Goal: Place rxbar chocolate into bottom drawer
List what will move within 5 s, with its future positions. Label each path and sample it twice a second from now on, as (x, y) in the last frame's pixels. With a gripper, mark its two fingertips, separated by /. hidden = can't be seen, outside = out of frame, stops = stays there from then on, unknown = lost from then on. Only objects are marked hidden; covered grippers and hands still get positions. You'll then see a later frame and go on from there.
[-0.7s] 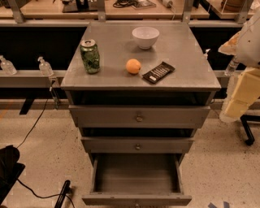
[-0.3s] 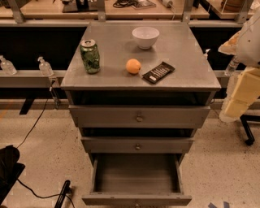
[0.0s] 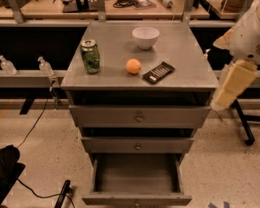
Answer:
black rxbar chocolate bar: (159, 73) (159, 73) (159, 73) (159, 73) (158, 72) (158, 72) (157, 71) (156, 69) (156, 68) (163, 65) (186, 55)
white gripper with yellow fingers: (216, 108)/(214, 44) (189, 83)/(203, 37) (171, 76)/(192, 48) (161, 77)/(182, 61) (156, 79)/(176, 64) (150, 80)/(169, 66) (149, 78)/(166, 65) (150, 74)/(164, 61) (151, 73)/(163, 60) (158, 70)/(170, 55) (180, 62)/(188, 39)

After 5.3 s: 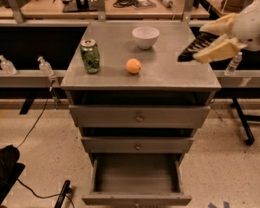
black rxbar chocolate bar: (200, 48) (203, 55) (196, 70) (184, 97) (168, 137) (167, 143) (165, 161) (162, 168) (159, 176) (155, 178) (150, 177)
white gripper with yellow fingers: (195, 57)/(201, 29) (198, 66)/(200, 37) (191, 80)/(194, 52) (178, 107)/(183, 81) (164, 147)/(167, 123) (163, 152)/(165, 129) (161, 169)/(163, 148) (158, 176)/(161, 157) (155, 183)/(158, 167) (150, 185)/(156, 169) (146, 183)/(152, 168)

